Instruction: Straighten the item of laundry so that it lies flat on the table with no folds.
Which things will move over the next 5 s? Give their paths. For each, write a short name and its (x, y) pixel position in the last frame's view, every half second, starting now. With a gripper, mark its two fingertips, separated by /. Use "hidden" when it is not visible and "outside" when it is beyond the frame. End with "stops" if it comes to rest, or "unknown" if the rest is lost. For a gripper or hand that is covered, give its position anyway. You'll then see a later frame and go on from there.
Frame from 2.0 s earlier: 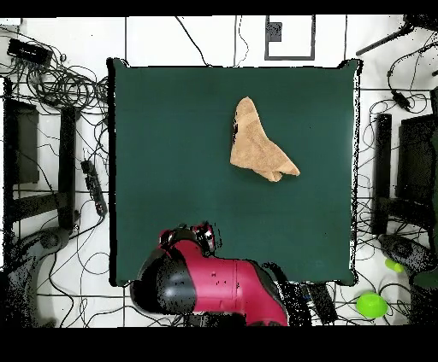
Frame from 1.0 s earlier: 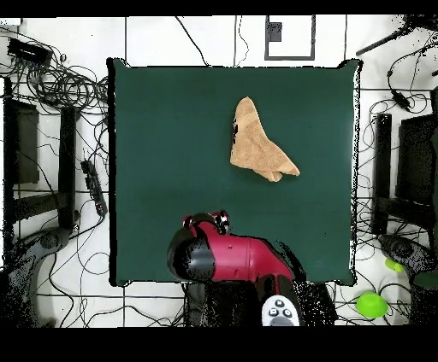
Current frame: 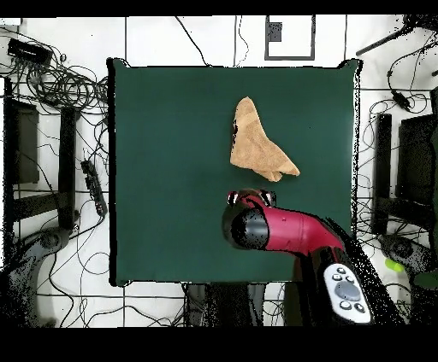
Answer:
tan towel: (258, 145) (258, 145) (258, 145) (258, 145) (258, 145) (258, 145) (255, 147) (251, 148) (251, 148) (250, 148) (242, 148)
gripper: (246, 191)/(260, 191) (262, 173)/(276, 173) (275, 157)/(289, 157) (280, 151)/(293, 151) (276, 148)/(288, 149) (277, 146)/(287, 147) (267, 152)/(276, 155) (263, 155)/(272, 158) (262, 155)/(271, 158) (261, 154)/(270, 157) (253, 155)/(262, 157)

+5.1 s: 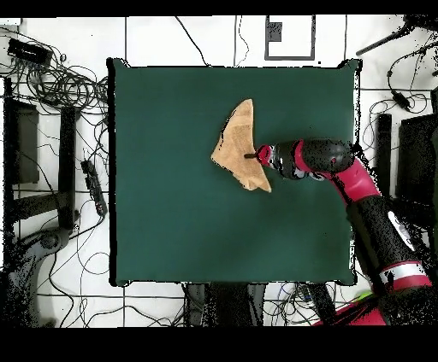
tan towel: (240, 148) (227, 150) (218, 155) (217, 159) (216, 161) (215, 162) (215, 163) (210, 167) (205, 171) (206, 178) (212, 184)
gripper: (247, 156)/(256, 158) (229, 161)/(236, 164) (216, 170)/(224, 173) (209, 176)/(216, 179) (206, 177)/(212, 179) (209, 177)/(209, 177) (207, 180)/(207, 180) (197, 178)/(197, 178) (187, 186)/(188, 186) (195, 196)/(195, 196) (207, 202)/(207, 203)

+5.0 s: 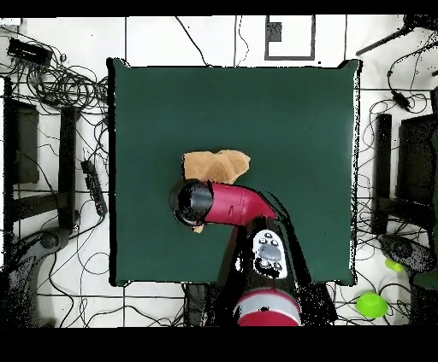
tan towel: (211, 182) (223, 199) (229, 209) (231, 213) (233, 217) (233, 212) (233, 201) (242, 193) (256, 187) (273, 156) (284, 133)
gripper: (207, 202)/(207, 203) (217, 214)/(217, 214) (228, 214)/(229, 215) (226, 222)/(226, 222) (233, 217)/(234, 217) (233, 208)/(234, 208) (236, 194)/(236, 194) (249, 190)/(250, 190) (263, 185)/(263, 185) (275, 153)/(276, 153) (286, 131)/(286, 131)

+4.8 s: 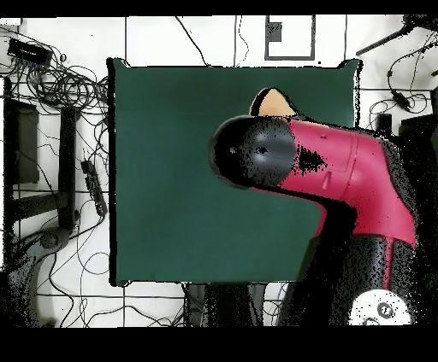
tan towel: (285, 133) (284, 132) (272, 133) (265, 138) (261, 144) (254, 149) (236, 154) (214, 165) (200, 170) stops
gripper: (282, 137)/(283, 137) (288, 130)/(288, 130) (274, 126)/(274, 126) (260, 143)/(260, 144) (254, 159)/(255, 159) (242, 176)/(242, 176) (222, 185)/(222, 186) (194, 191)/(195, 192) (179, 189)/(191, 197) (179, 189)/(191, 197) (184, 181)/(197, 189)

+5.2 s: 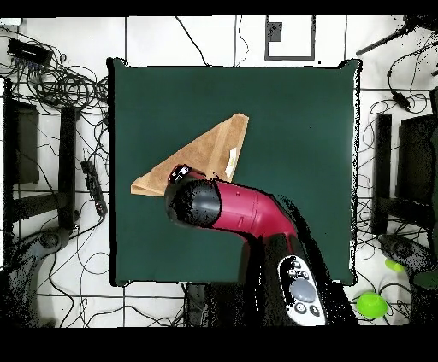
gripper: (191, 171)/(204, 179) (223, 150)/(236, 159) (254, 136)/(266, 145) (259, 130)/(271, 138) (260, 133)/(272, 141) (272, 135)/(284, 143) (280, 132)/(292, 138) (272, 126)/(284, 132) (263, 119)/(273, 127) (255, 127)/(264, 135) (245, 132)/(254, 139)

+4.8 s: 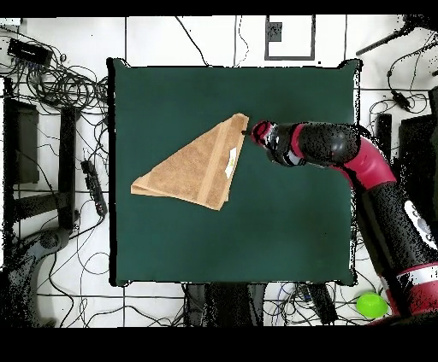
gripper: (249, 132)/(258, 139) (241, 129)/(250, 136) (235, 131)/(244, 138) (231, 134)/(240, 140) (229, 135)/(238, 141) (230, 137)/(240, 143) (242, 140)/(252, 144) (252, 144)/(263, 149) (250, 148)/(262, 152) (247, 153)/(258, 156) (239, 150)/(250, 154)

